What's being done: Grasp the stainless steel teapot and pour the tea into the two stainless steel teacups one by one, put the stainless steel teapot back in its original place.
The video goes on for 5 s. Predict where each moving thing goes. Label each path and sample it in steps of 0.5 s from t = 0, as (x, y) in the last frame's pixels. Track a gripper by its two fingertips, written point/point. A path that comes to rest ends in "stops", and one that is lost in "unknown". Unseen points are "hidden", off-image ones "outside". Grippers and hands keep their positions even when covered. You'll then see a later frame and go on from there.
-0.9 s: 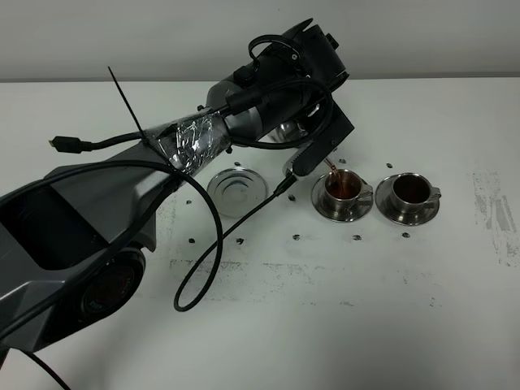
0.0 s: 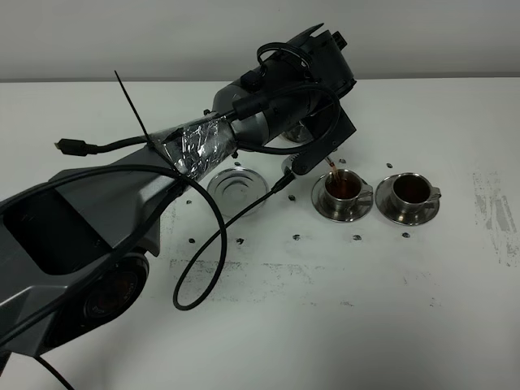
stainless steel teapot: (302, 120) (304, 119) (302, 121) (289, 131) (293, 142) (295, 158) (291, 194) (288, 230) (266, 201) (243, 169) (234, 161)
black robot gripper: (287, 92)/(278, 103) (289, 91)/(280, 102) (285, 94)/(276, 105) (264, 113)/(256, 124) (259, 128)/(253, 141) (254, 150)/(251, 163) (250, 196)/(252, 208) (247, 242)/(253, 254) (227, 218)/(235, 229) (205, 192)/(216, 201) (200, 186)/(212, 193)

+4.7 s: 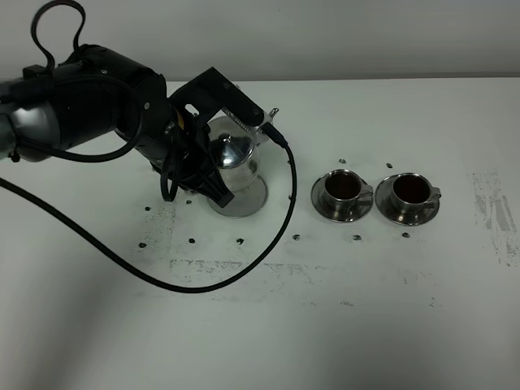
stainless steel teapot: (232, 154) (236, 166) (238, 175) stops
black robot gripper: (196, 180)/(207, 188) (204, 191)/(215, 197) (210, 198)/(222, 204) (210, 198)/(222, 203) (205, 194)/(234, 204) (207, 190)/(237, 197) (209, 187)/(240, 189) (200, 181)/(231, 181) (145, 167)/(177, 169) (91, 154)/(123, 157) outside

